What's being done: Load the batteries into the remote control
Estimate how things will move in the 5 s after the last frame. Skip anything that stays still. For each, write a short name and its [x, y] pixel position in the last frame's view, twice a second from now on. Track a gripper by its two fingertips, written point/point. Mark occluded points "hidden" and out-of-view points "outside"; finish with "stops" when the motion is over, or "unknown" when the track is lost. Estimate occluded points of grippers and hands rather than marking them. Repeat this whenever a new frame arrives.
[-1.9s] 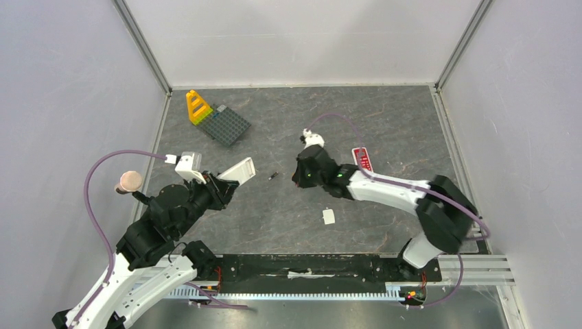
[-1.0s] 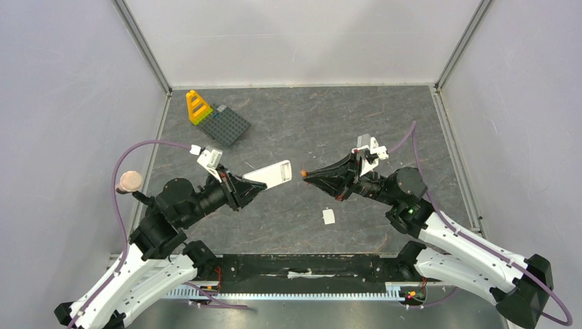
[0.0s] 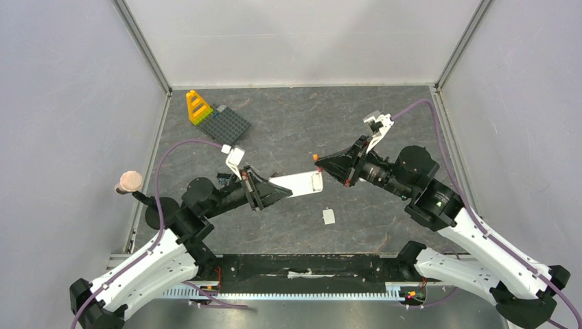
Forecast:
white remote control: [296, 185] [296, 188] [296, 190] [298, 192] [298, 193] [298, 191] [298, 191] [299, 189] [300, 187] [305, 200] [306, 216]
orange-red battery: [316, 161] [318, 176] [319, 191] [318, 194] [318, 193] [317, 191] [316, 190] [316, 188] [316, 187] [322, 202] [322, 228]
robot's left gripper: [290, 189]/[291, 190] [291, 187]/[292, 187] [291, 194]/[293, 193] [294, 196]/[295, 195] [294, 197]/[296, 196] [294, 194]/[295, 193] [293, 195]/[294, 194] [294, 194]/[295, 192] [294, 191]/[295, 190] [297, 202]/[298, 201] [301, 216]/[302, 215]
robot's right gripper: [317, 160]/[318, 159] [323, 186]/[323, 186] [320, 192]/[321, 192] [318, 191]/[319, 191] [317, 191]/[320, 191] [316, 190]/[321, 191] [318, 189]/[319, 189] [316, 188]/[321, 188] [312, 181]/[330, 185] [314, 190]/[333, 178] [316, 220]/[327, 200]

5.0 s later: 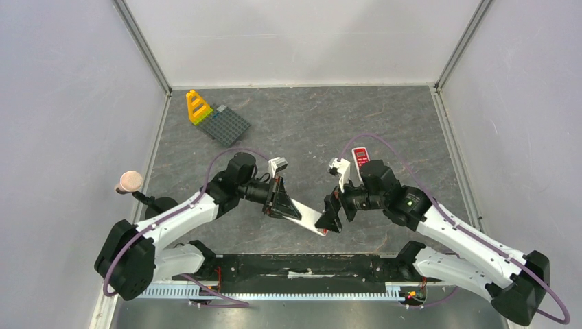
white remote control: [306, 216] [302, 226] [300, 230] [299, 231] [297, 226] [298, 205] [297, 187] [297, 181] [298, 183] stops
orange-red battery: [322, 228] [317, 239] [314, 244] [314, 245] [312, 239] [307, 222] [302, 206] stops
robot's left gripper: [299, 218]/[301, 217] [293, 227]/[294, 227] [292, 230]/[293, 229] [292, 230]/[292, 229] [297, 214]/[301, 214] [294, 190]/[301, 188] [294, 178]/[299, 174] [298, 173]/[299, 171] [299, 174]/[300, 173] [300, 174]/[302, 173] [303, 178]/[304, 176]
robot's right gripper: [316, 224]/[327, 205] [308, 236]/[313, 224] [306, 234]/[307, 231] [306, 233]/[306, 232] [305, 229]/[304, 228] [302, 206]/[302, 207] [302, 189]/[301, 190] [301, 185]/[301, 187] [300, 193]/[301, 200] [295, 194]/[299, 199] [291, 199]/[298, 200]

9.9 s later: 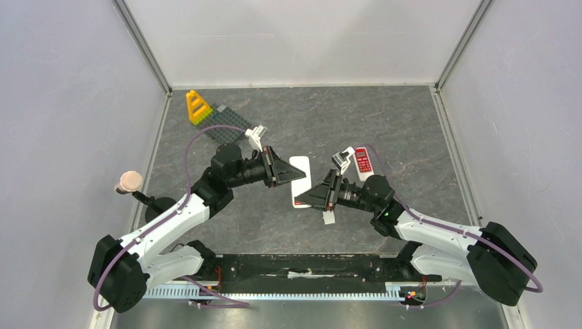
white remote control: [301, 182] [300, 183] [275, 184] [242, 185] [226, 189] [222, 192] [224, 193] [237, 196] [270, 194] [302, 186] [311, 183]
orange-red battery: [302, 203] [301, 203] [278, 203] [248, 204] [233, 207] [230, 209] [231, 211] [242, 215] [271, 215] [301, 206] [310, 203]
dark battery: hidden hidden [274, 175] hidden hidden hidden hidden hidden [314, 161] [317, 184] [312, 196]
robot's left gripper: [304, 174]/[305, 173] [303, 175]/[304, 174] [285, 172]/[287, 172] [238, 179]/[242, 179] [225, 180]/[228, 179] [219, 184]/[223, 183] [220, 185]/[223, 184] [235, 187]/[238, 187] [272, 187]/[274, 187] [305, 180]/[306, 179] [316, 177]/[317, 176]
robot's right gripper: [296, 198]/[297, 200] [297, 198]/[299, 200] [298, 191]/[305, 191] [286, 183]/[300, 182] [266, 179]/[283, 180] [267, 173]/[280, 175] [277, 174]/[278, 174] [299, 177]/[299, 177] [315, 164]/[315, 164] [320, 183]/[320, 182] [314, 197]/[314, 196]

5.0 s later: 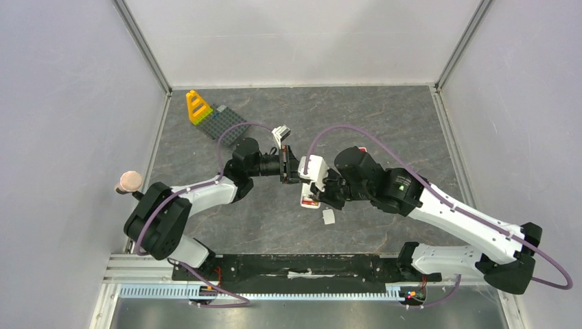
white remote control: [311, 183] [311, 184] [311, 185] [311, 185] [311, 182] [308, 175] [306, 167] [304, 162] stops
orange-red battery: [310, 203] [310, 204] [310, 205] [309, 205] [310, 201] [310, 193] [309, 185] [309, 180] stops
dark battery: [312, 197] [311, 199] [310, 200] [309, 201] [310, 197] [309, 189] [309, 181] [308, 176] stops
robot's left gripper: [317, 177]/[317, 177] [317, 179]/[318, 178] [317, 180]/[318, 179] [317, 180]/[318, 179] [316, 171]/[316, 170] [310, 157]/[309, 156] [306, 157]/[306, 154] stops
robot's right gripper: [314, 197]/[314, 196] [313, 200]/[313, 199] [311, 203]/[313, 197] [308, 195]/[320, 173] [325, 173]/[342, 170] [320, 166]/[338, 169] [316, 167]/[333, 172] [317, 169]/[329, 175] [315, 170]/[322, 174] [312, 171]/[314, 172] [305, 174]/[320, 179]

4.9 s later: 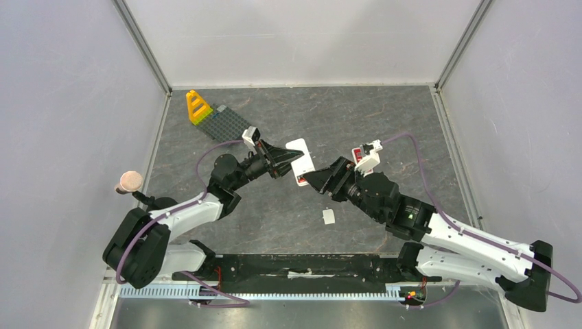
white remote control: [301, 162] [300, 169] [299, 172] [297, 171] [294, 171] [286, 181] [283, 188] [285, 187] [284, 184] [277, 179] [269, 176]
orange-red battery: [306, 180] [304, 189] [302, 193] [299, 193] [297, 193] [295, 201] [295, 206] [296, 207] [297, 200] [293, 190] [287, 185]
dark battery: [305, 176] [303, 185] hidden [296, 189] [296, 190] [293, 198] [292, 203] [293, 204] [295, 198] [290, 188] [284, 183]
robot's left gripper: [304, 155]/[303, 153] [303, 163]/[303, 161] [304, 165]/[304, 164] [300, 162]/[300, 161] [298, 163]/[297, 161] [284, 169]/[285, 165] [285, 176]/[285, 173] [284, 179]/[284, 178] [284, 175]/[284, 174] [270, 169]/[271, 167] [266, 170]/[267, 168]
robot's right gripper: [305, 174]/[319, 179] [303, 176]/[317, 180] [292, 188]/[299, 189] [292, 185]/[295, 186] [290, 183]/[291, 183] [285, 190]/[286, 190] [285, 202]/[285, 202] [286, 201]/[286, 201] [290, 197]/[298, 193] [316, 194]/[332, 175] [333, 220]/[334, 195]

